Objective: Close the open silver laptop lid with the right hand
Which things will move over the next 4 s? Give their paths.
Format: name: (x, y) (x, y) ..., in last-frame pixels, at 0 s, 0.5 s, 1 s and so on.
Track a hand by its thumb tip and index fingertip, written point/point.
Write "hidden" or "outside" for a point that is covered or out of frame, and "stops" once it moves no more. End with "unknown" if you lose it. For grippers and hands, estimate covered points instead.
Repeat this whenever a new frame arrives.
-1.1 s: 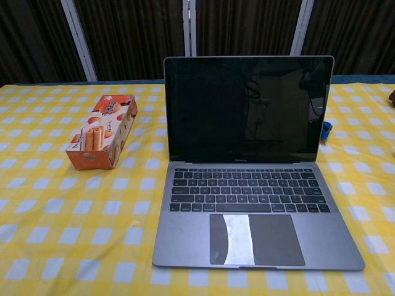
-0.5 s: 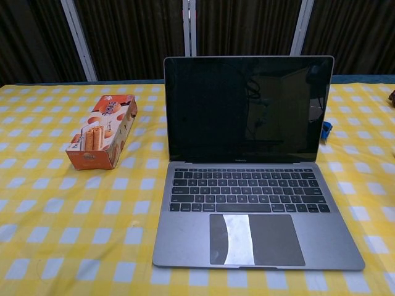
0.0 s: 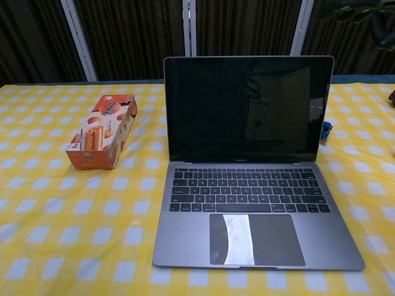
silver laptop: (252, 164) (252, 164) (252, 164) (250, 166) (249, 178) (251, 219) (253, 221) (250, 223) (249, 223)
five-fingered robot hand: (377, 15)/(318, 16) (320, 24)/(281, 33) (302, 40)/(270, 57) (302, 38)/(267, 61) (297, 55)/(259, 80) (303, 116)/(260, 147) (315, 182)/(277, 206) (330, 198)/(292, 219) (336, 183)/(294, 204)

